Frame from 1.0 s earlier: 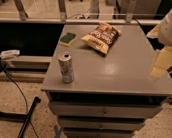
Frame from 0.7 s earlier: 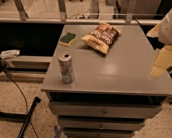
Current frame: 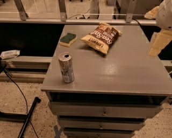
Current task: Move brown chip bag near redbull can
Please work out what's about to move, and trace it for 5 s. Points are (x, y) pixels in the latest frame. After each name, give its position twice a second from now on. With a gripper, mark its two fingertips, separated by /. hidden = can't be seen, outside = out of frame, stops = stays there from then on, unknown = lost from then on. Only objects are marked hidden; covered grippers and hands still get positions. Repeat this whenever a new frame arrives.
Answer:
brown chip bag: (102, 37) (102, 37) (102, 37) (102, 37) (102, 37) (102, 38) (102, 38) (102, 36) (102, 34) (104, 30) (113, 23)
robot gripper with yellow fingers: (145, 17)/(150, 57) (140, 8)/(146, 47) (136, 0)/(142, 37) (119, 7)/(137, 41) (103, 19)/(126, 45) (95, 27)/(119, 50) (88, 35)/(111, 55) (90, 37)/(103, 49) (92, 38)/(96, 43) (94, 30)/(98, 34) (105, 22)/(109, 26)

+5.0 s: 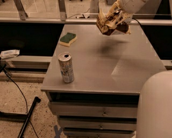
brown chip bag: (113, 23) (116, 21) (120, 21) (124, 22) (127, 24) (130, 33) (121, 53) (107, 67) (97, 70) (93, 69) (92, 69)
robot gripper with yellow fingers: (105, 22)/(109, 26) (109, 21)/(112, 24) (114, 21)/(117, 26) (119, 23)/(122, 28) (123, 27)/(126, 33) (128, 41)/(130, 46) (120, 64)/(122, 70) (106, 79)/(109, 85) (96, 82)/(99, 87) (92, 80)/(95, 86) (91, 80)/(94, 86)

